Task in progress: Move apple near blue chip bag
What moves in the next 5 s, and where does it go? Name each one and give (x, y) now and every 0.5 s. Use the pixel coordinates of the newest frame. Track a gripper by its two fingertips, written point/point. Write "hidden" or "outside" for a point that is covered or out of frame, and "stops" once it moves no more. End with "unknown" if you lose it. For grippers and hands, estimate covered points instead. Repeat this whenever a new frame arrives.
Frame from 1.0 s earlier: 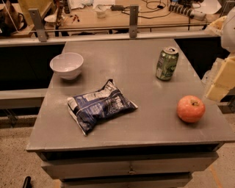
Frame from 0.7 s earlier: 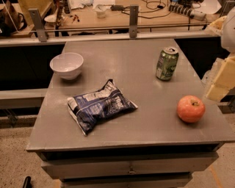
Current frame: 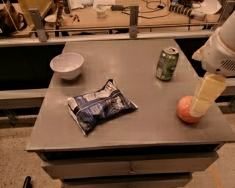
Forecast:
red apple: (191, 109) (191, 109) (191, 109) (190, 108) (189, 105) (187, 102) (178, 93) (164, 87) (153, 89) (150, 94) (150, 97)
robot gripper: (195, 114)/(194, 57) (191, 132)/(190, 80) (191, 136)/(190, 86) (191, 133)/(190, 86) (189, 126)/(187, 87) (186, 119)/(184, 88) (178, 108)/(176, 79) (164, 102)/(162, 73) (153, 104)/(151, 75) (149, 110)/(148, 81) (149, 112)/(148, 84)

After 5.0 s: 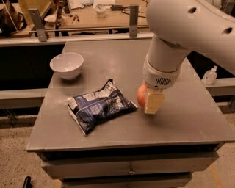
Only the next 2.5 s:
red apple: (150, 97) (146, 100) (146, 103) stops
robot gripper: (149, 112)/(148, 84) (146, 116)/(144, 88) (146, 122)/(144, 87) (153, 127)/(149, 82) (169, 129)/(160, 77) (179, 130)/(167, 73)

